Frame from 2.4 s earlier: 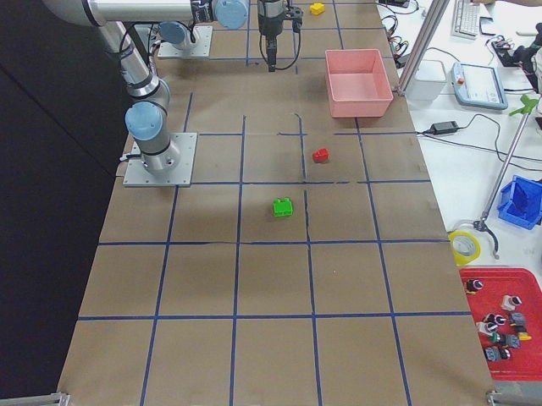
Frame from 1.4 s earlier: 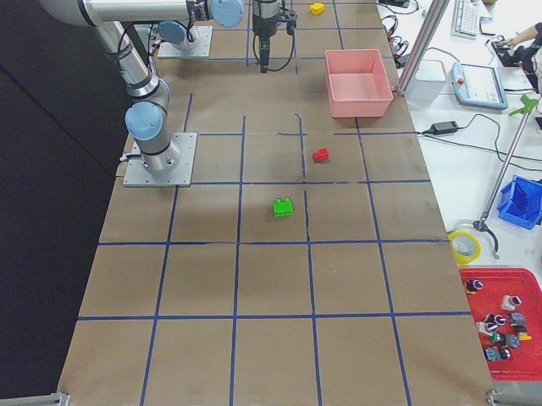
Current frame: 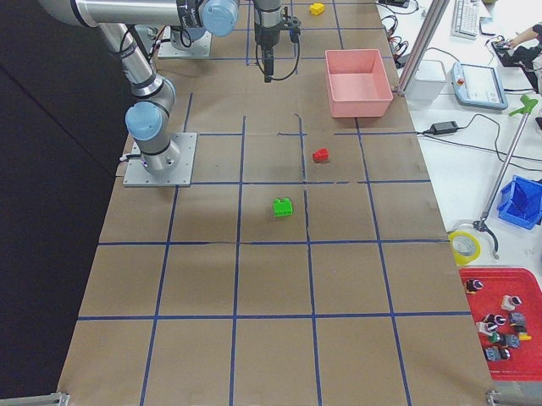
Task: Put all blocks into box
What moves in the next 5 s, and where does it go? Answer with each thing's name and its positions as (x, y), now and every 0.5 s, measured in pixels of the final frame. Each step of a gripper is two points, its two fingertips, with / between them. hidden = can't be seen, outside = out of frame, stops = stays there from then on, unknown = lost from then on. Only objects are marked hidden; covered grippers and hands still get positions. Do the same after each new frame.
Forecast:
green block: (283, 207) (283, 207) (283, 207) (283, 207) (283, 207) (283, 207) (283, 207) (283, 206) (283, 202) (291, 184) (319, 132)
robot's left gripper: outside outside outside outside/(275, 2) (279, 7)/(274, 15) (278, 13)/(273, 21) (277, 16)/(272, 23) (277, 17)/(272, 24) (276, 19)/(272, 24) (278, 15)/(275, 20) outside/(284, 4)
robot's right gripper: (267, 66)/(268, 83) (268, 104)/(270, 124) (277, 136)/(278, 157) (279, 159)/(283, 181) (280, 178)/(283, 200) (286, 191)/(289, 212) (283, 196)/(286, 216) (280, 200)/(283, 219) (274, 205)/(276, 219) (284, 186)/(285, 200) (312, 134)/(315, 147)

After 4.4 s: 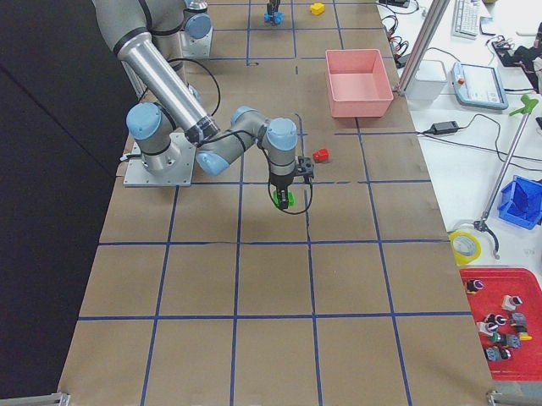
green block: (284, 199) (311, 147) (338, 94) (339, 87) stops
blue block: (273, 17) hidden hidden hidden hidden hidden hidden (353, 49) (353, 59) (352, 74) (352, 75)
robot's left gripper: (277, 17)/(273, 22) (284, 4)/(281, 10) outside outside outside outside (352, 5)/(354, 12) (353, 38)/(356, 45) (357, 57)/(360, 65) (360, 44)/(366, 55) outside/(360, 4)
robot's right gripper: (279, 196)/(281, 210) (303, 150)/(305, 164) (333, 93)/(338, 104) (345, 52)/(350, 64) (346, 47)/(353, 59) (347, 45)/(356, 62) (335, 63)/(342, 80) (320, 94)/(324, 110) (320, 122)/(324, 139) (322, 138)/(325, 155) (319, 145)/(323, 161)

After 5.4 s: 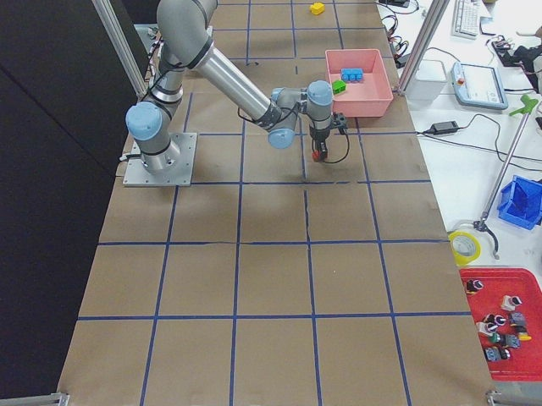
red block: (320, 156) (321, 147) (324, 123) (334, 91) (354, 68) (372, 50) (372, 73) (373, 88) stops
robot's left gripper: outside outside outside outside outside/(327, 1) (309, 6)/(323, 10) (308, 8)/(322, 13) (309, 9)/(322, 13) (310, 11)/(320, 14) (311, 8)/(321, 11) outside
robot's right gripper: (318, 147)/(321, 161) (320, 151)/(322, 157) (322, 130)/(324, 137) (334, 85)/(337, 91) (364, 51)/(369, 56) (369, 46)/(376, 53) (361, 45)/(374, 58) (354, 48)/(366, 61) (321, 42)/(331, 57) (276, 55)/(281, 71) (270, 60)/(273, 77)

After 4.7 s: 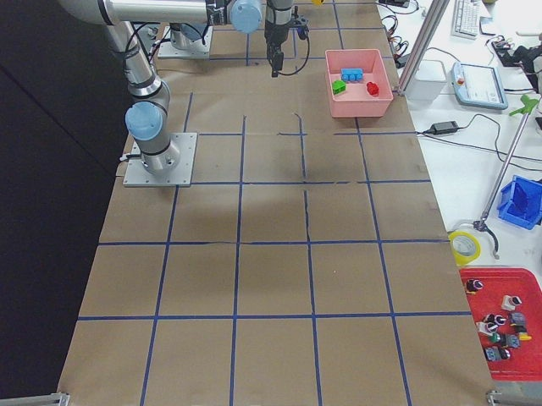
yellow block: (317, 1) hidden hidden hidden (357, 37) (362, 53) (367, 73) (369, 79) stops
robot's left gripper: (312, 2)/(322, 5) outside outside (339, 5)/(344, 12) (349, 30)/(355, 38) (354, 55)/(360, 62) (360, 55)/(369, 64) (352, 32)/(362, 43) outside/(336, 6) outside outside

